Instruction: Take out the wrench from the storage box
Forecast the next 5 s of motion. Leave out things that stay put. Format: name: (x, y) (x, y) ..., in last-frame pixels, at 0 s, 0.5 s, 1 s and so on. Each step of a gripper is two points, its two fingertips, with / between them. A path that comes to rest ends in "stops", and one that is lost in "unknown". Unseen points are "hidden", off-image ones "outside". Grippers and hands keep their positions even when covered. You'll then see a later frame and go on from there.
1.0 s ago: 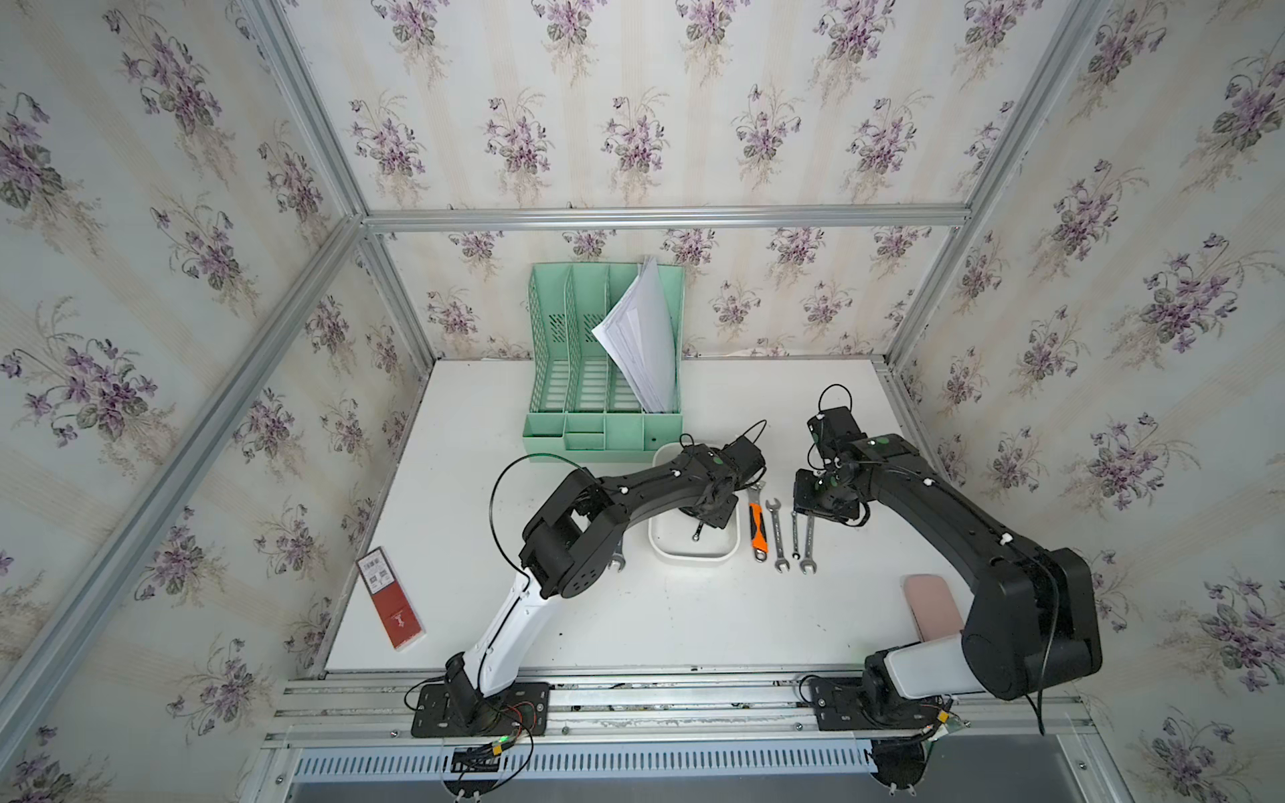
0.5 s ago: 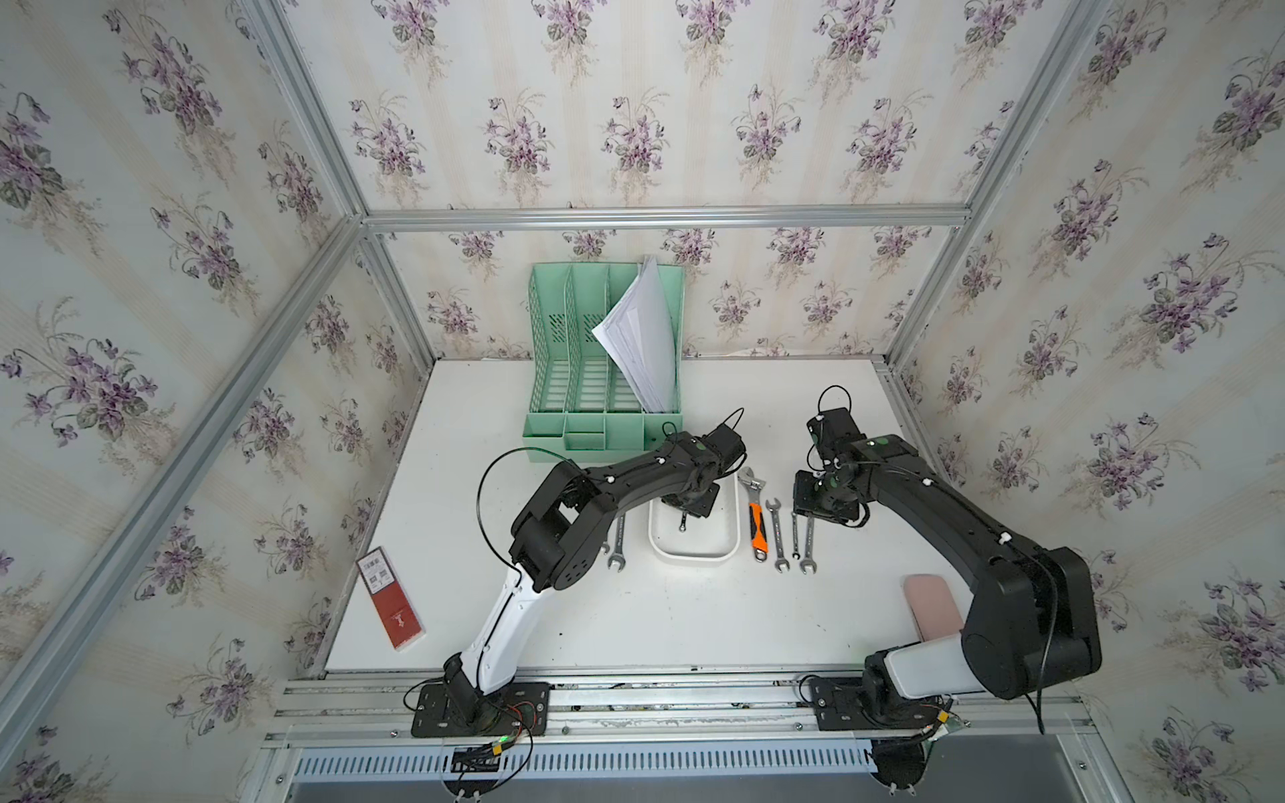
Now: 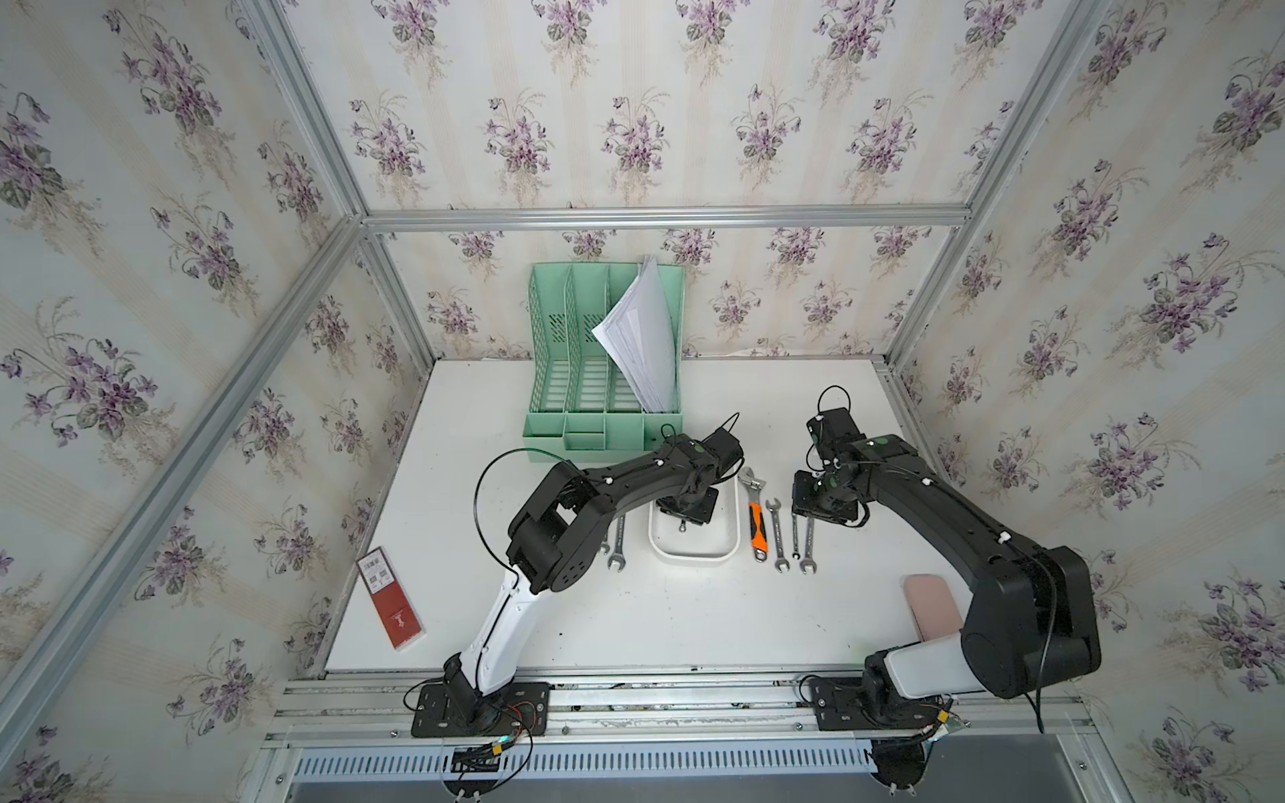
small metal wrench: (687, 508) (691, 508) (684, 506) (677, 494) (647, 474) (592, 491) (575, 516) stops
robot's left gripper: (677, 511)/(694, 516) (687, 509)/(693, 511) (683, 509)/(688, 511) (678, 495)/(683, 496) (645, 469)/(651, 470) (592, 488)/(597, 488) (575, 518)/(580, 519) (570, 521)/(585, 522) (518, 469)/(565, 464) (457, 482)/(509, 473) (456, 481)/(505, 472)
robot's right gripper: (794, 509)/(814, 514) (794, 510)/(814, 514) (794, 508)/(814, 513) (794, 507)/(814, 511) (794, 507)/(814, 511) (793, 506)/(813, 510) (793, 504)/(813, 508) (792, 498)/(811, 502) (797, 464)/(831, 470) (815, 451)/(859, 458) (813, 457)/(861, 461)

